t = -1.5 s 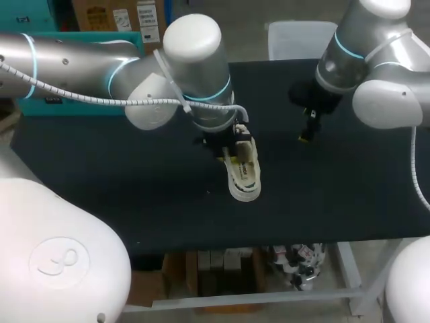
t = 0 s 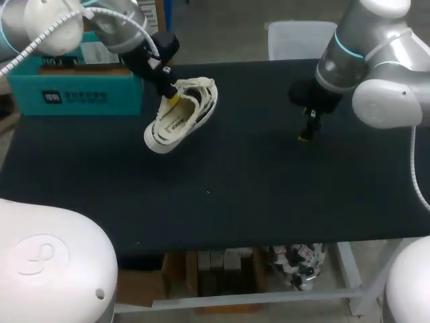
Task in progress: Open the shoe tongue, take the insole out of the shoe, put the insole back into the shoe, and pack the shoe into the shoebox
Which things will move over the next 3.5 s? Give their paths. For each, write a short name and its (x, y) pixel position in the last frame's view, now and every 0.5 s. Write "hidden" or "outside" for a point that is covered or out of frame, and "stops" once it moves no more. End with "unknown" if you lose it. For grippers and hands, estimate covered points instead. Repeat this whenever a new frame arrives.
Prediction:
black and white canvas shoe: (181, 115) (148, 83) (115, 56) (90, 45) (79, 45) (80, 53) (82, 64) (85, 76)
robot's left gripper: (172, 96) (138, 64) (99, 35) (74, 21) (66, 25) (73, 33) (76, 48) (79, 50)

